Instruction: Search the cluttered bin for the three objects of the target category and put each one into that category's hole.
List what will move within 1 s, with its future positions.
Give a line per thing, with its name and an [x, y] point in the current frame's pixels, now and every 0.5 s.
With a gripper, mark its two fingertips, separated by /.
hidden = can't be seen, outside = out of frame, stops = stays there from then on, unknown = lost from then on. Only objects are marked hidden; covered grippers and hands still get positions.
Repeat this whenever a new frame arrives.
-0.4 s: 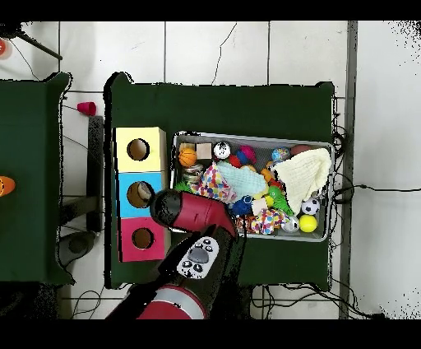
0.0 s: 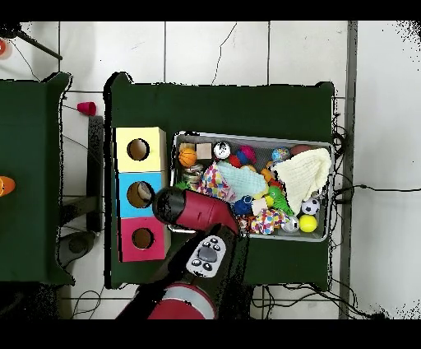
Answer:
gripper: [195, 207]/[198, 219] [194, 207]/[196, 219] [185, 202]/[186, 215]

